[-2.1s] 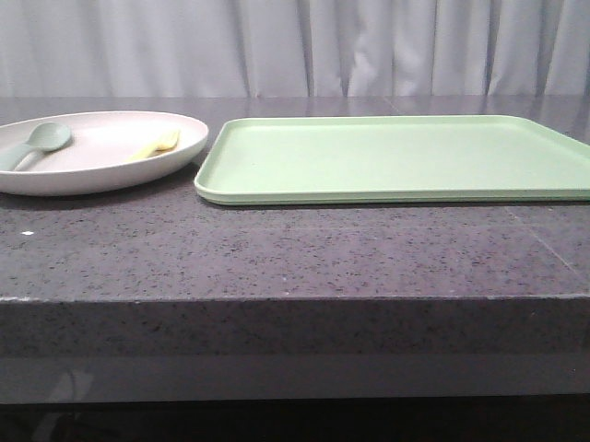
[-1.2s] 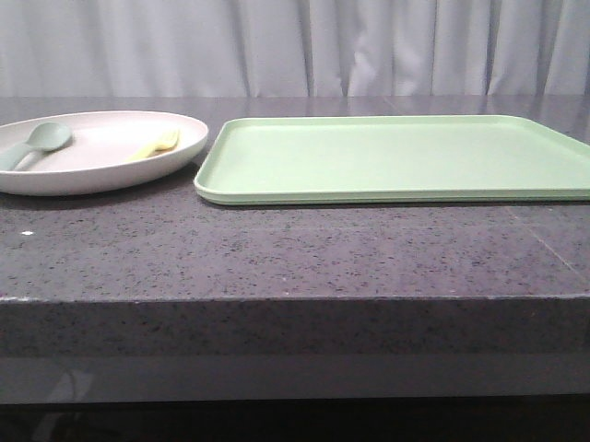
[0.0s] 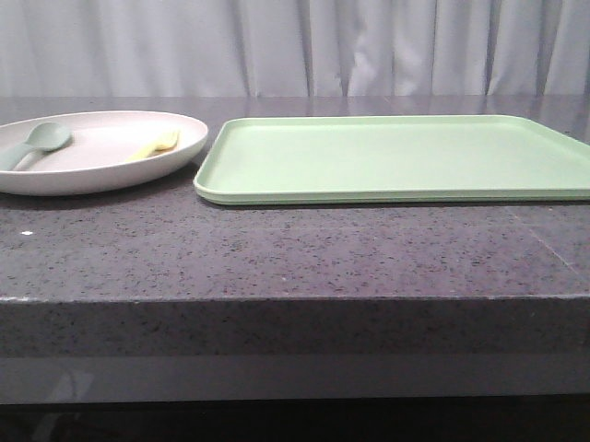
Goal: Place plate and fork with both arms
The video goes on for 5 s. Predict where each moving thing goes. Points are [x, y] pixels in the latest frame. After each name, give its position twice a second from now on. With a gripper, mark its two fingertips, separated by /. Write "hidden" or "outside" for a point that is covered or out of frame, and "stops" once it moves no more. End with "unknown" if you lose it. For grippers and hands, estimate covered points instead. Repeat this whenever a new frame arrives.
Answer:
pale pink plate: [92, 152] [92, 152] [92, 152] [92, 152] [92, 152] [92, 152] [92, 152] [91, 151] [115, 71] [220, 50] [321, 109]
yellow fork: [147, 150] [147, 150] [147, 150] [147, 150] [147, 150] [147, 150] [147, 150] [146, 151] [184, 67] [287, 50] [370, 117]
pale green spoon: [29, 147] [29, 147] [29, 147] [29, 147] [29, 147] [29, 147] [29, 147] [29, 146] [58, 67] [164, 42] [257, 100]
robot's left gripper: outside outside outside outside outside outside outside outside outside [111, 49]/[114, 47] [219, 114]/[222, 112]

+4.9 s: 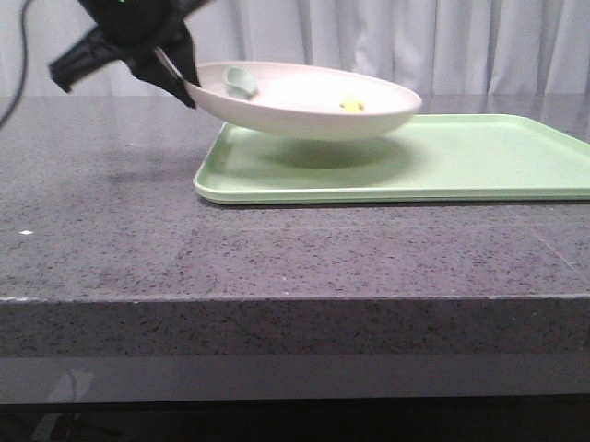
pale pink plate: [302, 99] [385, 139] stops
yellow fork: [352, 110] [430, 142] stops
pale green spoon: [239, 88] [318, 138] stops
robot's left gripper: [193, 101]/[196, 100] [282, 159]/[284, 157] [279, 161]/[297, 147] outside outside outside stops
robot's right gripper: outside outside outside outside outside outside outside [489, 44]/[528, 46] [444, 93]/[479, 94] [417, 117]/[451, 119] [417, 122]/[451, 123]

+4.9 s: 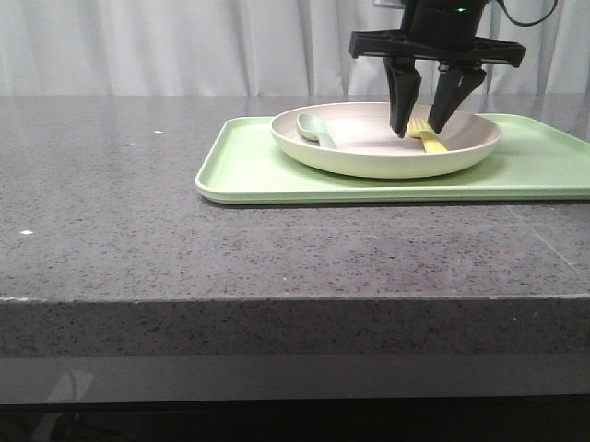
yellow fork: [431, 144] [431, 144] [431, 144] [427, 144] [424, 144] [459, 101] [513, 75] [544, 119] [562, 146] [560, 150] [556, 155]
robot's right gripper: [414, 122]/[448, 124] [428, 121]/[462, 122] [420, 120]/[454, 124] [427, 140]/[461, 143] [432, 140]/[447, 142] [438, 98]/[453, 100] [513, 63]/[529, 65] [578, 140]/outside [565, 139]/[582, 141] [562, 153]/[579, 154] [543, 120]/[584, 124]

